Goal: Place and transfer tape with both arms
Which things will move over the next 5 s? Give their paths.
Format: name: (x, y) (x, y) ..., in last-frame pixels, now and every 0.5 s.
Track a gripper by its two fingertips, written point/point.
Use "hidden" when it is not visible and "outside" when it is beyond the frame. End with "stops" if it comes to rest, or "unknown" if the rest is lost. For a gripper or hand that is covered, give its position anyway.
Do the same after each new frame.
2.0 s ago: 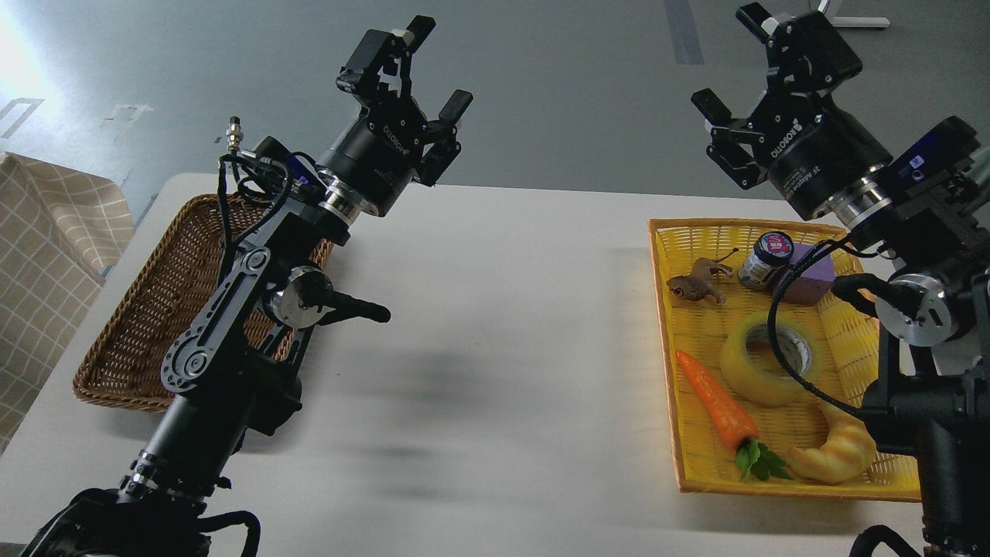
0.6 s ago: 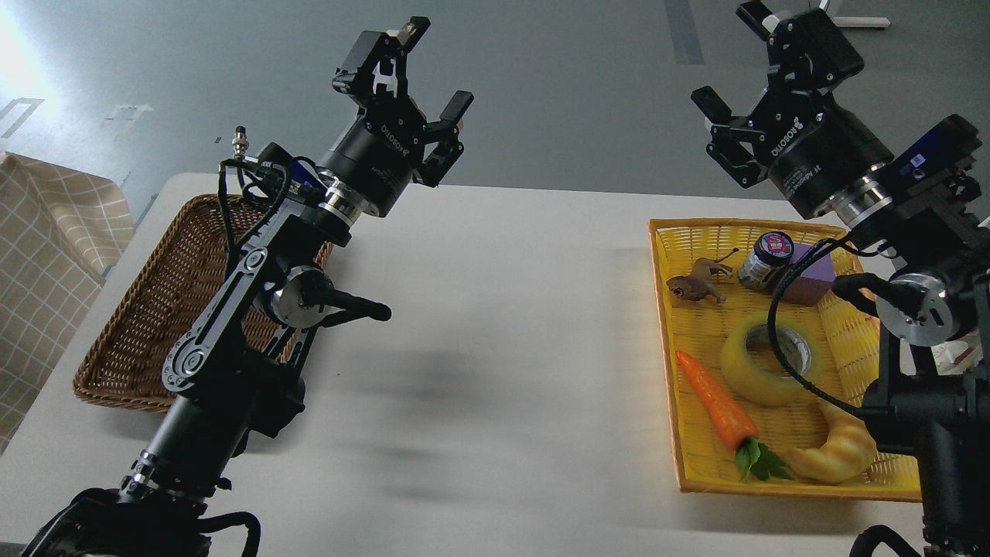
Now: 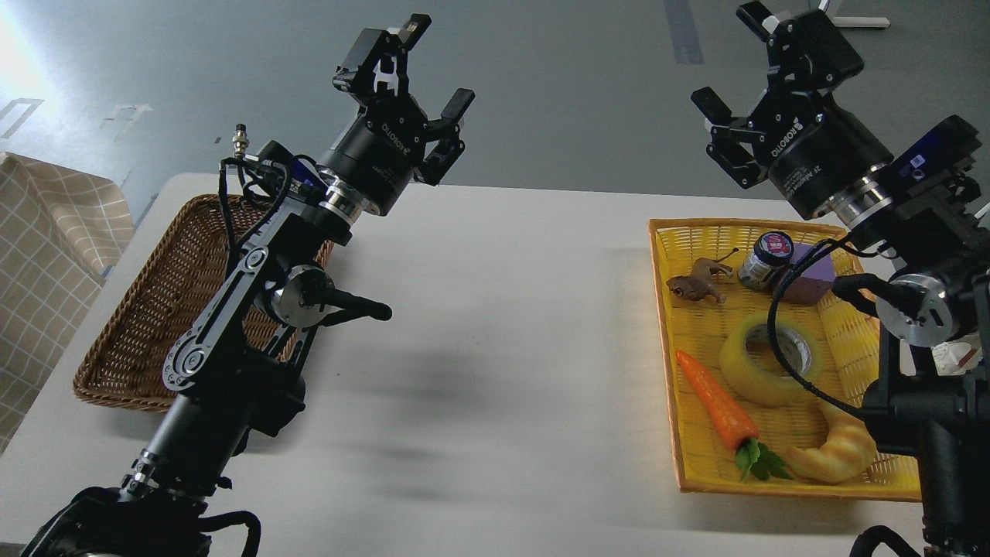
robot's left gripper: (421, 19)/(464, 87) (423, 23)/(465, 91) (423, 20)/(465, 89) (427, 24)/(467, 93) (428, 27)/(468, 95) (434, 44)/(470, 112) (434, 41)/(471, 109) (432, 29)/(470, 99) (421, 21)/(461, 91) (432, 19)/(472, 90) (429, 18)/(468, 90)
robot's right gripper: (747, 5)/(700, 85) (747, 5)/(701, 85) (747, 5)/(700, 85) (746, 9)/(700, 89) (734, 9)/(690, 89) (703, 23)/(667, 102) outside/(710, 62) outside/(723, 58) (781, 12)/(808, 67) outside/(939, 7) outside

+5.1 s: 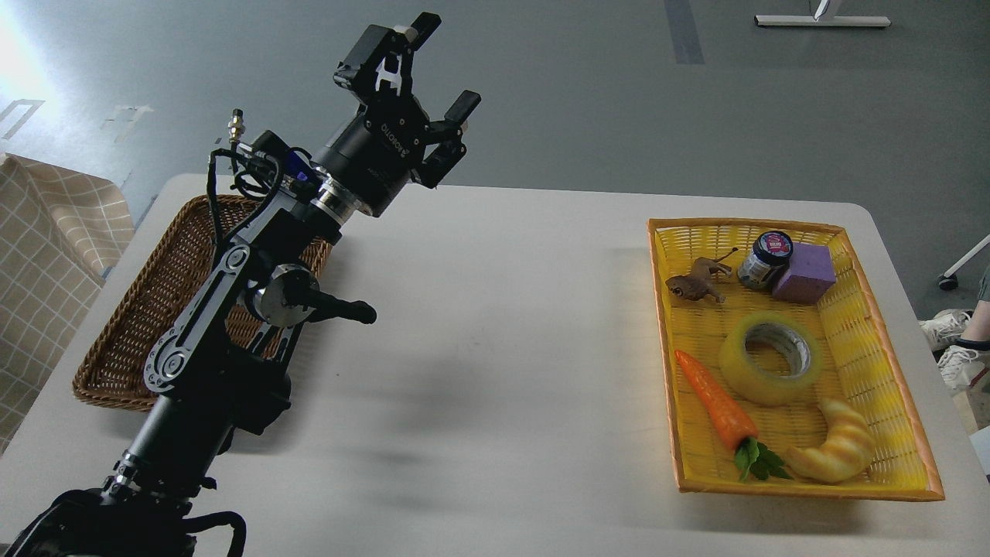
robot's left gripper: (431, 18)/(470, 90) (431, 16)/(470, 88) (426, 30)/(464, 100) (421, 43)/(459, 111) (422, 50)/(459, 118) (416, 46)/(454, 114) (412, 45)/(451, 113) (407, 49)/(445, 115) stops
robot's right gripper: outside outside (955, 106)/outside (899, 178)/(970, 201) (856, 195)/(923, 216) (858, 195)/(927, 215) (831, 246)/(898, 264) (799, 285)/(864, 296) (816, 272)/(879, 283) (810, 288)/(872, 299) (794, 332)/(855, 339)

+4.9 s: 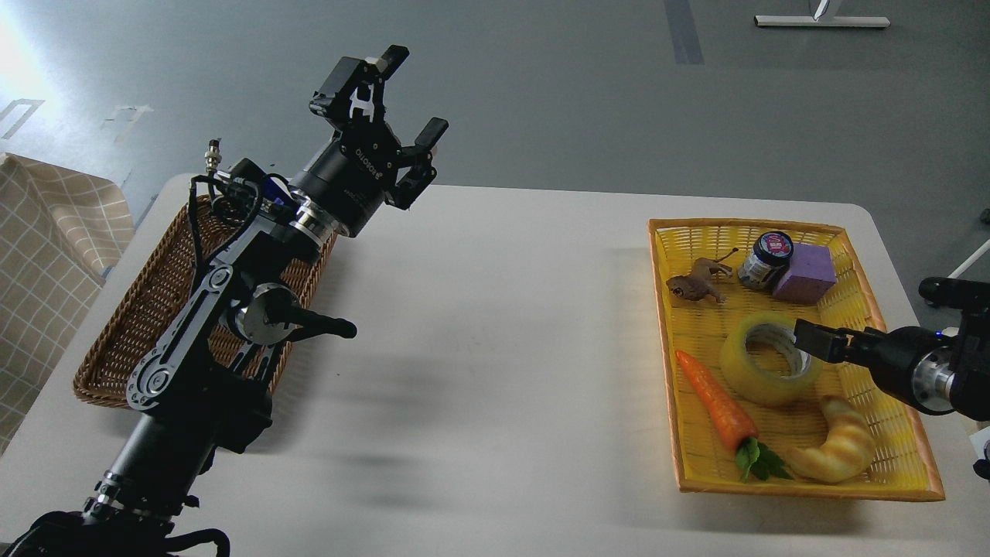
yellow tape roll: (772, 357) (772, 357) (772, 357) (772, 357) (772, 357) (771, 357) (766, 357) (752, 315) (731, 227) (626, 201) (505, 247)
robot's left gripper: (399, 50)/(438, 116) (393, 47)/(433, 114) (391, 47)/(431, 113) (390, 48)/(430, 114) (381, 48)/(421, 114) (380, 47)/(420, 113) (374, 45)/(416, 111) (374, 47)/(415, 112) (375, 47)/(416, 112) (375, 47)/(416, 112) (365, 53)/(407, 117)
robot's right gripper: (795, 328)/(857, 336) (785, 340)/(831, 344) (781, 344)/(826, 347) (779, 347)/(818, 351) (783, 349)/(813, 351) (782, 349)/(808, 352) (785, 348)/(803, 349) (786, 339)/(800, 341) (799, 228)/(813, 231) (647, 188)/(661, 187) (517, 241)/(530, 238)

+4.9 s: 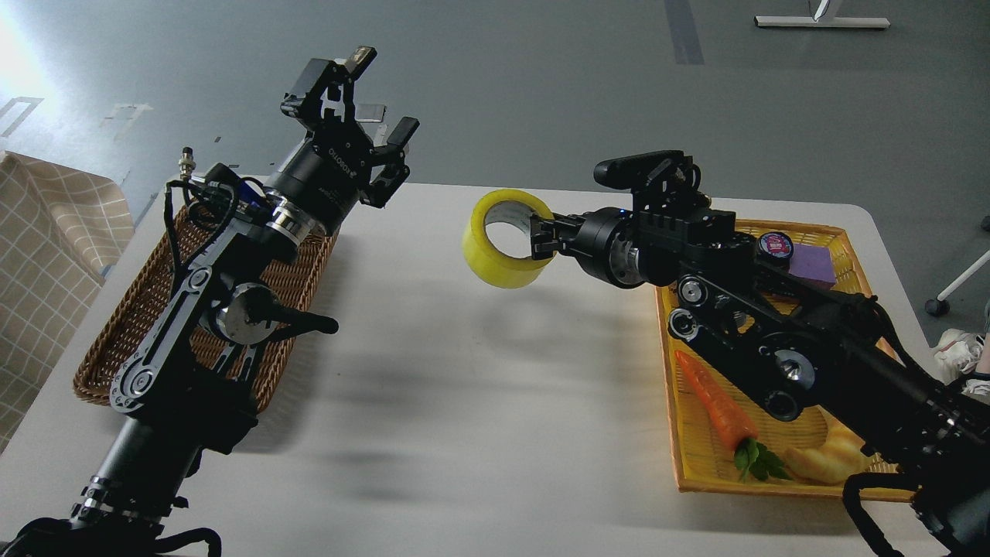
yellow tape roll: (509, 238) (487, 292) (494, 303) (501, 314) (506, 322) stops
robot's left gripper: (366, 51)/(408, 115) (346, 56)/(389, 119) (345, 60)/(388, 123) (344, 63)/(387, 126) (345, 67)/(387, 129) (340, 70)/(381, 132) (337, 54)/(381, 116) (342, 33)/(388, 98) (328, 6)/(382, 75) (306, 9)/(364, 76) (409, 126)/(363, 144)
robot's right gripper: (533, 224)/(546, 222) (507, 280)/(520, 276) (513, 295)/(527, 292) (507, 303)/(545, 293) (507, 285)/(562, 274) (581, 117)/(616, 158) outside/(730, 51) outside/(761, 53) outside/(754, 66) outside/(763, 71) outside/(758, 60)

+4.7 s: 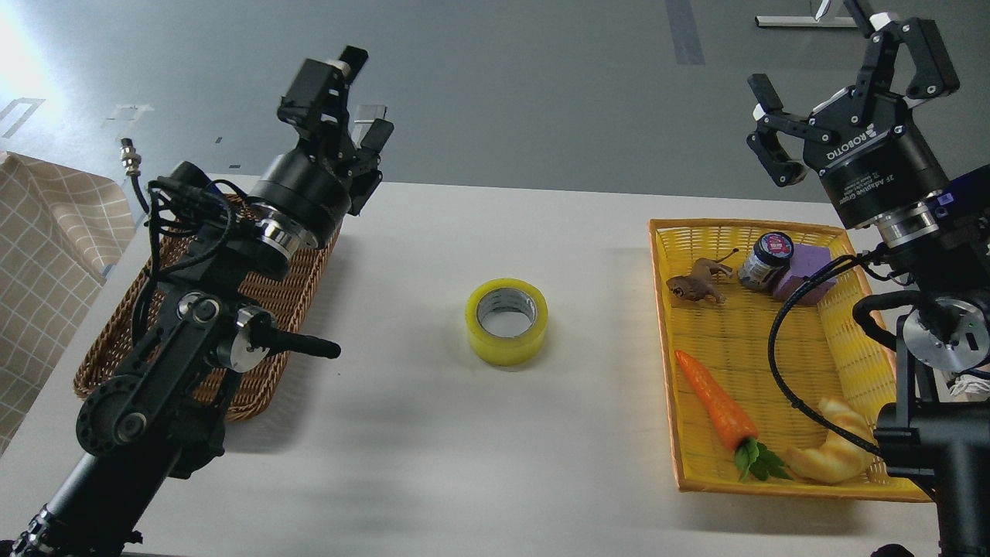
yellow tape roll: (506, 322) (506, 322) (506, 322) (506, 322) (506, 322) (506, 322) (504, 319) (500, 311) (493, 271) (440, 203) (278, 170)
robot's left gripper: (359, 54)/(382, 118) (415, 157)/(361, 160) (488, 199)/(429, 187) (510, 256)/(454, 240) (502, 276)/(447, 262) (506, 290)/(454, 277) (493, 298)/(465, 291) (480, 292)/(466, 288) (496, 261)/(482, 257) (429, 155)/(415, 151) (258, 141)/(242, 137)
robot's right gripper: outside/(762, 69) outside/(759, 52) outside/(755, 3) outside outside outside outside/(764, 21) outside/(761, 34) outside/(762, 41) outside/(760, 38) outside/(753, 40)

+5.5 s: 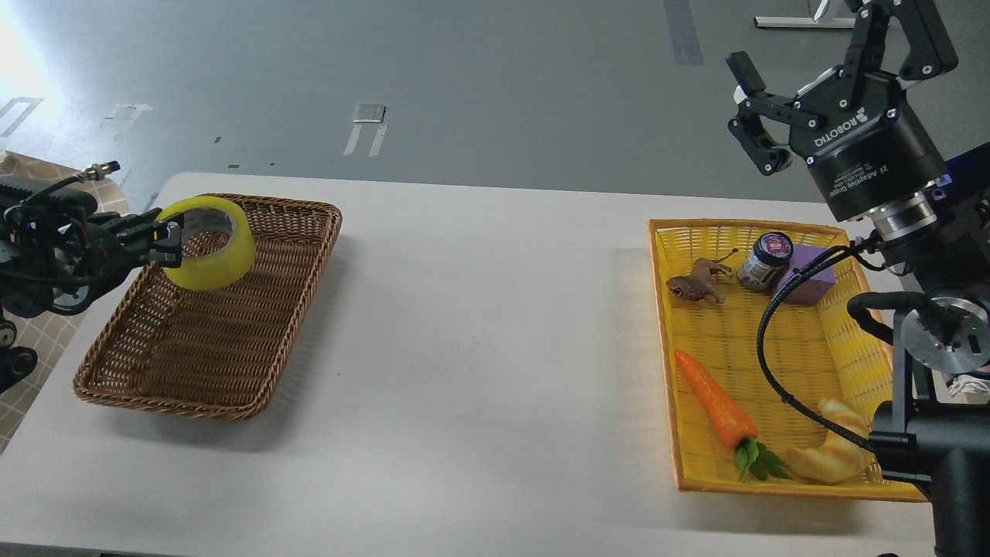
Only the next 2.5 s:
yellow tape roll: (206, 243) (215, 276) (222, 285) stops
robot's left gripper: (180, 222)/(162, 218) (188, 254)/(171, 252) (200, 261)/(154, 257) (191, 211)/(142, 230) (191, 57)/(190, 113) outside/(354, 51)
robot's right gripper: outside/(741, 48) outside/(739, 49) outside/(738, 61) outside/(736, 76) outside/(736, 74) outside/(744, 55)

